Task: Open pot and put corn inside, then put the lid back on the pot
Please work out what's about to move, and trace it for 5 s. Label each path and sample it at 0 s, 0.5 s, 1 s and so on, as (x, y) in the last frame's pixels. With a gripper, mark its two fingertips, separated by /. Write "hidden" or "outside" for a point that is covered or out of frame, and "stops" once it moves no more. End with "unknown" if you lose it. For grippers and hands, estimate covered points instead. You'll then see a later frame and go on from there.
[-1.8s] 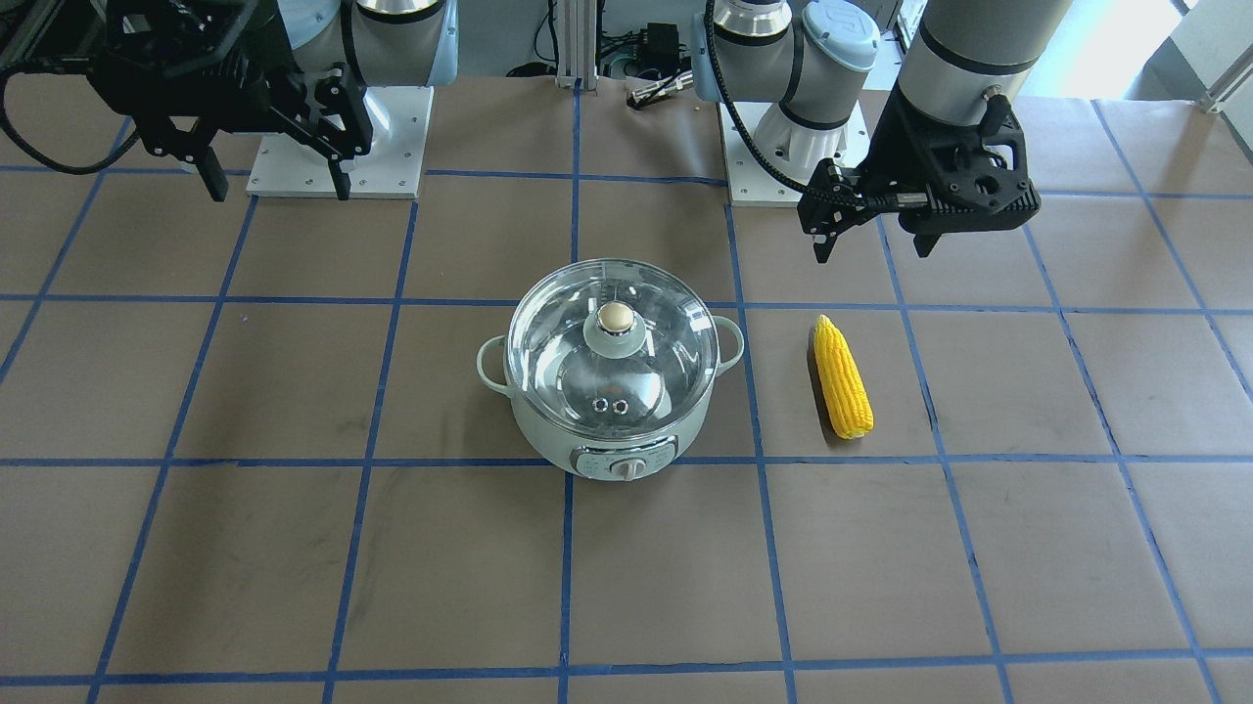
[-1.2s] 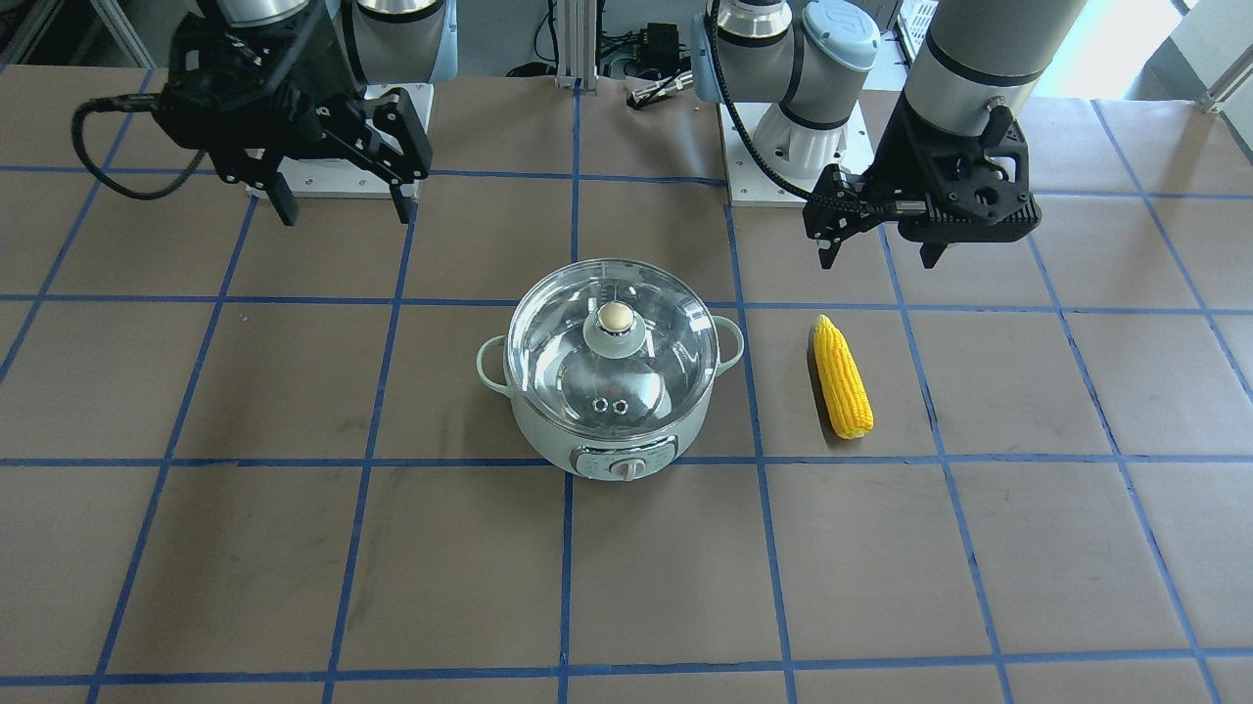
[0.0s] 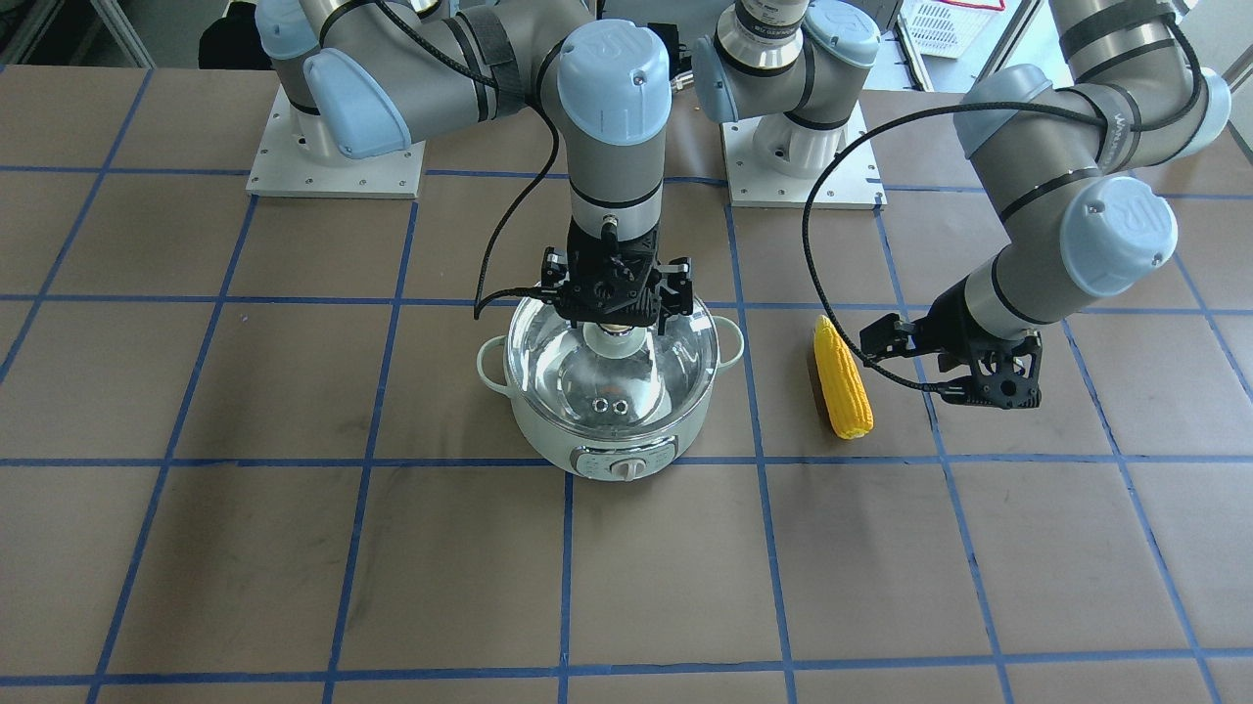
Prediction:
glass pot lid with knob: (611, 344) (611, 344) (611, 344) (612, 344) (573, 333) (438, 302) (280, 280) (197, 274) (158, 270) stops
yellow corn cob: (842, 377) (842, 377) (842, 377) (842, 377) (850, 372) (878, 353) (905, 336) (790, 318) (688, 311) (651, 329) (615, 346)
robot's left gripper: (937, 364)/(868, 360) (900, 382)/(839, 378) (883, 394)/(825, 390) (876, 395)/(821, 395) (857, 392)/(828, 394) (871, 365)/(844, 368) (926, 348)/(900, 352) (808, 331)/(780, 333) (682, 310)/(654, 310) (622, 348)/(595, 347) (618, 365)/(593, 364)
robot's right gripper: (656, 335)/(576, 326) (647, 342)/(571, 332) (646, 341)/(576, 333) (633, 342)/(590, 338) (644, 331)/(600, 328) (521, 293)/(470, 291) (297, 262)/(241, 262) (175, 255)/(116, 257) stops

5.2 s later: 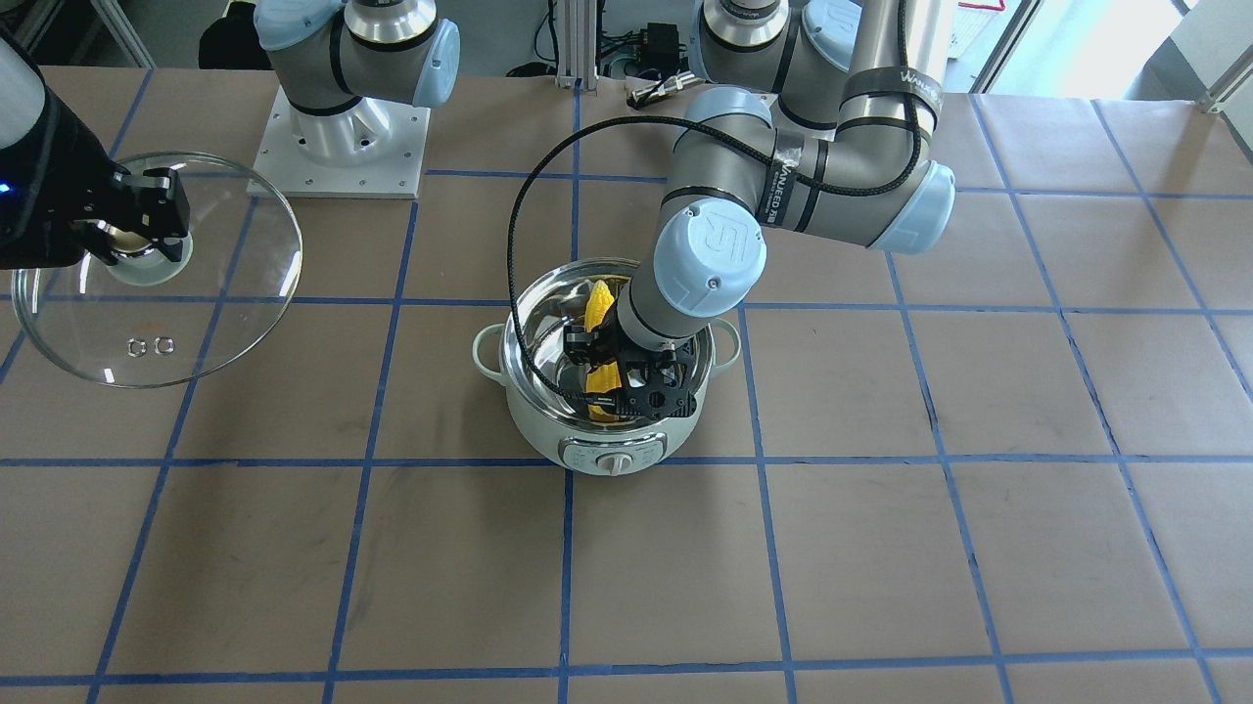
glass pot lid with knob: (157, 270) (165, 264) (212, 265) (363, 283) (514, 301) (617, 315) (618, 323) (617, 330) (614, 333) stops
robot's left gripper: (620, 368)/(593, 367) (654, 363)/(584, 363) (698, 343)/(621, 345) (791, 328)/(705, 332) (907, 318)/(810, 325) (924, 313)/(826, 320) (926, 321)/(828, 328) (925, 302)/(824, 308) (904, 284)/(808, 291) stops
robot's right gripper: (166, 251)/(107, 253) (167, 248)/(108, 250) (215, 237)/(155, 237) (398, 233)/(342, 229) (567, 268)/(517, 264) (655, 305)/(609, 301) (657, 315)/(612, 314) (638, 320)/(594, 317) (627, 324)/(584, 320) stops

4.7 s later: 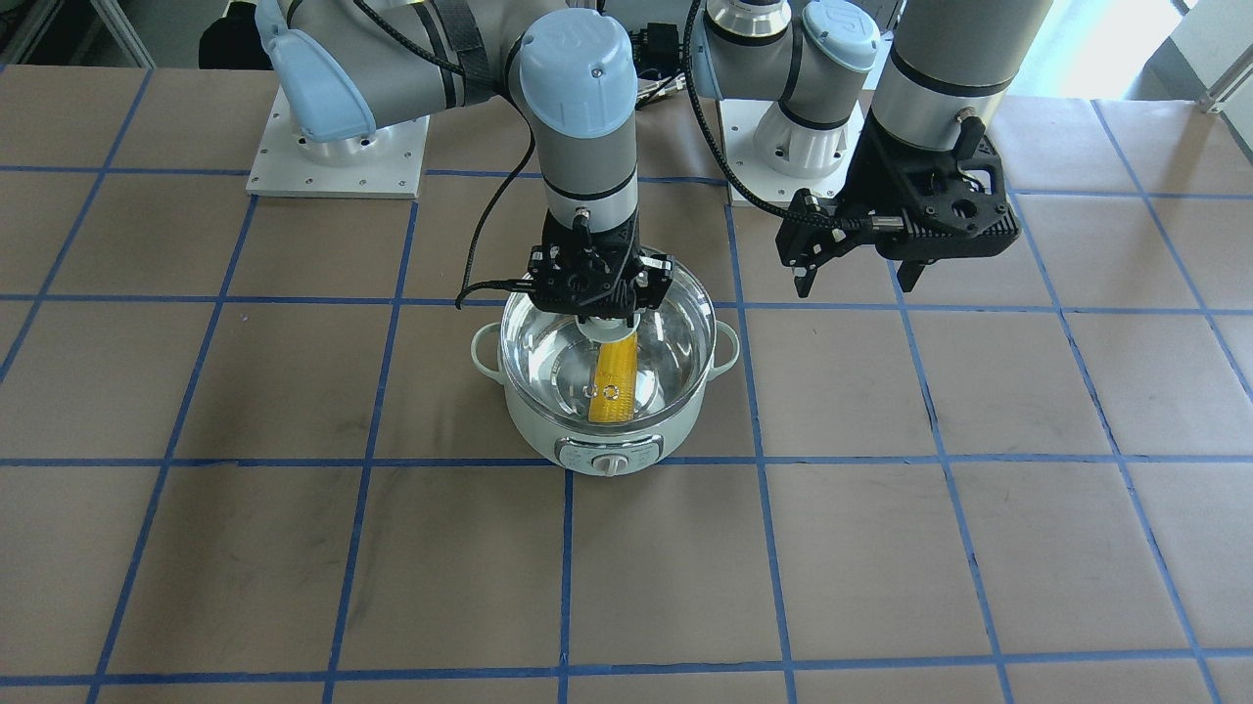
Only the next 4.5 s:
robot's right gripper: (627, 326)/(584, 322) (627, 328)/(585, 324) (627, 332)/(585, 327) (627, 333)/(585, 329) (625, 334)/(583, 329) (638, 334)/(559, 324) (576, 298)/(486, 293) (326, 235)/(214, 237) (247, 217)/(126, 212) (302, 205)/(182, 200)

